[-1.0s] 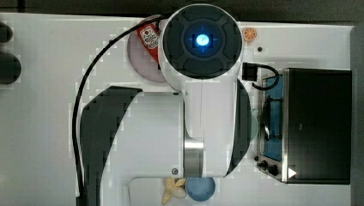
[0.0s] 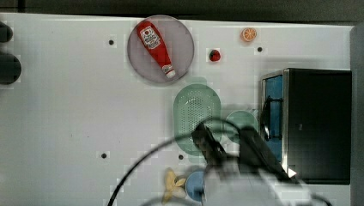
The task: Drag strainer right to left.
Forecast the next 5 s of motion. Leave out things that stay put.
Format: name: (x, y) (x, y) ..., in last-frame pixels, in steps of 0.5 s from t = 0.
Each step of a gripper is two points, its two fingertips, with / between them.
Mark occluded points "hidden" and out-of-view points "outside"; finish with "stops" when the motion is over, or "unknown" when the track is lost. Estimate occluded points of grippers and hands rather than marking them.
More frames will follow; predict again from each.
green oval strainer: (197, 120) (197, 120) (197, 120) (197, 120) (197, 119) (190, 118) (174, 120) (157, 123) (139, 126) (120, 121) (98, 122)
robot gripper: (198, 130)/(245, 130) (196, 123)/(225, 124) (192, 117)/(207, 119) (188, 118)/(197, 119) (184, 119)/(190, 120) (175, 119)/(181, 119) (160, 120)/(165, 120) (142, 122)/(148, 123) (125, 125)/(130, 125) (105, 121)/(111, 122) (83, 121)/(88, 122)

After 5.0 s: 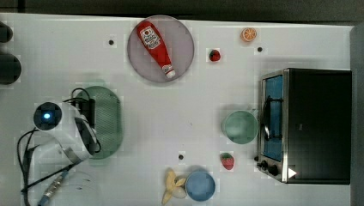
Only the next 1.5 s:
green oval strainer: (98, 122) (89, 124) (84, 125) (85, 125)
robot gripper: (84, 121)/(89, 122) (74, 124)/(79, 124) (64, 125)/(71, 126) (56, 123)/(65, 125)

